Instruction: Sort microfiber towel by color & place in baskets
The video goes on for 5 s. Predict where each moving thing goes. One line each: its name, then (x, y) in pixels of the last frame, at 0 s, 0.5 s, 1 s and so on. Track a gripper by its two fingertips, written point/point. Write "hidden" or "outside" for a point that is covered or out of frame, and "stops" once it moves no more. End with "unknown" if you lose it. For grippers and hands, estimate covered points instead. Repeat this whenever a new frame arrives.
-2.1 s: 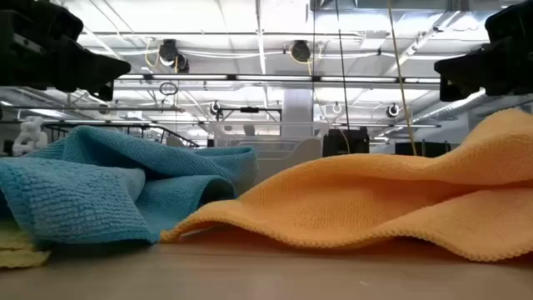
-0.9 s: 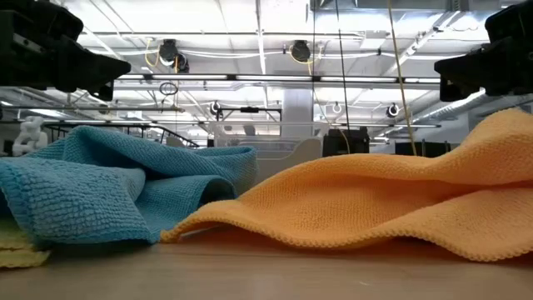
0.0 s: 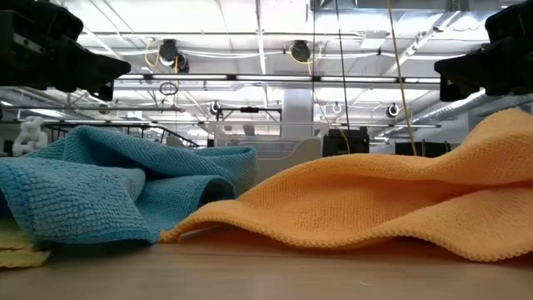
robot's left gripper: (127, 70)/(127, 70) (127, 70)/(127, 70) (127, 69)/(127, 69) (127, 70)/(127, 70) (128, 67)/(128, 67) (128, 66)/(128, 66) (128, 67)/(128, 67) (129, 67)/(129, 67) (130, 69)/(130, 69) (131, 56)/(131, 56) (122, 9)/(122, 9)
robot's right gripper: (436, 67)/(436, 67) (436, 66)/(436, 66) (436, 66)/(436, 66) (435, 65)/(435, 65) (435, 64)/(435, 64) (431, 62)/(431, 62) (435, 17)/(435, 17) outside outside outside outside

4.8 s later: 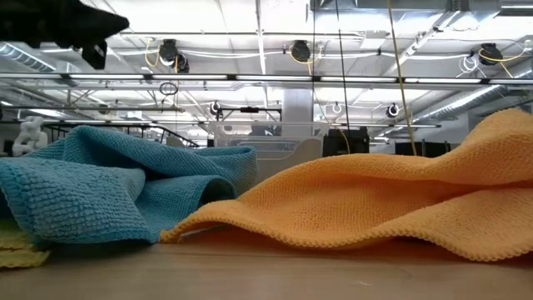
robot's left gripper: (127, 22)/(127, 22) outside outside outside (187, 21)/(187, 21) (201, 41)/(201, 41) (203, 36)/(203, 36) (201, 30)/(201, 30) (199, 26)/(199, 26) (199, 25)/(199, 25) (207, 19)/(207, 19)
robot's right gripper: outside outside outside (401, 19)/(401, 19) (436, 113)/(427, 119) (438, 154)/(414, 148) (450, 164)/(418, 155) (464, 201)/(434, 190) (463, 214)/(441, 206) (435, 207)/(432, 206) (405, 182)/(405, 182)

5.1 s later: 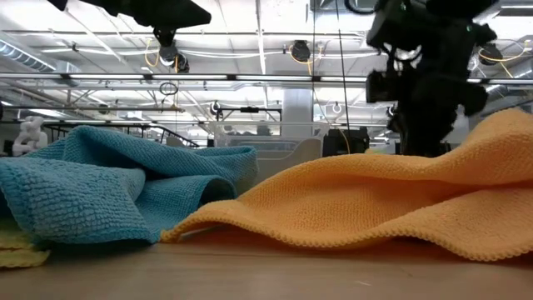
yellow microfiber towel: (401, 178) (378, 110) (349, 48) (325, 37) (302, 37) (279, 37) (260, 22) (265, 24) (260, 32) (235, 24) (240, 28)
robot's left gripper: (212, 17)/(212, 17) (233, 21)/(232, 18) (253, 11)/outside (266, 8)/(267, 1) outside outside outside outside outside outside outside
robot's right gripper: (401, 170)/(401, 170) (368, 64)/(368, 64) outside outside outside outside outside outside (262, 2)/(288, 10) (236, 1)/(259, 13) (246, 16)/(250, 18)

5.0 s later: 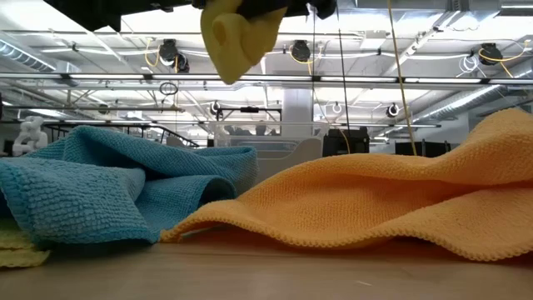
yellow microfiber towel: (240, 28) (259, 39) (288, 36) (286, 39) (288, 39) (287, 39) (296, 29) (305, 13) (311, 15) (324, 6) (317, 18)
robot's left gripper: outside (266, 4)/outside outside outside (291, 9)/outside outside outside outside outside outside (211, 35)/(207, 19)
robot's right gripper: (246, 16)/(250, 18) (272, 28)/(273, 28) (291, 25)/(291, 25) (290, 27)/(290, 27) (289, 25)/(289, 25) (287, 22)/(290, 21) (321, 31)/(329, 38) outside outside outside outside

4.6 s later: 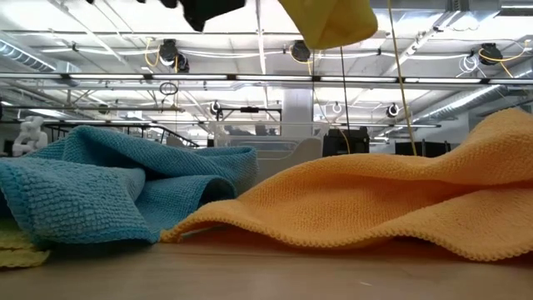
yellow microfiber towel: (327, 3) (314, 22) (301, 40) (288, 73) (287, 111) (283, 143) (283, 148) hidden hidden hidden hidden
robot's left gripper: (242, 2)/outside (206, 37)/(202, 21) (200, 47)/(200, 37) (201, 56)/(203, 50) (203, 52)/(206, 45) (203, 51)/(207, 44) (203, 51)/(206, 44) (203, 50)/(207, 43) (203, 50)/(207, 43) (203, 53)/(205, 46) (183, 64)/(180, 47)
robot's right gripper: outside (287, 3)/(288, 4) (286, 27)/(287, 28) (275, 59)/(276, 60) (275, 110)/(276, 110) (278, 140)/(280, 141) (280, 141)/(288, 143) (285, 134)/(296, 135) (295, 120)/(303, 121) (307, 70)/(308, 75) (335, 99)/(332, 102)

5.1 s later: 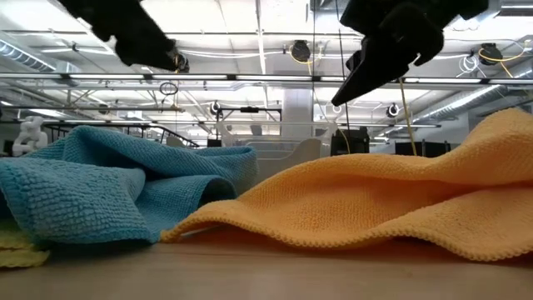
yellow microfiber towel: (8, 238) (8, 238) (9, 226) (11, 205) (13, 185) (26, 139) (49, 92) (81, 63) (116, 54) (152, 45) (220, 38)
blue microfiber towel: (117, 187) (117, 187) (115, 187) (113, 188) (111, 188) (108, 185) (108, 180) (108, 179) (108, 182) stops
robot's left gripper: (175, 68)/(169, 49) (103, 137)/(76, 120) (38, 175)/outside (9, 225)/outside outside (30, 93)/(29, 93) (77, 20)/(75, 20) (97, 7)/(96, 7) outside outside outside
robot's right gripper: (336, 98)/(333, 101) (347, 79)/(342, 84) (360, 60)/(353, 69) (363, 56)/(356, 65) (353, 42)/(348, 53) outside/(280, 2) outside outside outside/(155, 16) (143, 14)/(144, 15) (203, 18)/(203, 18)

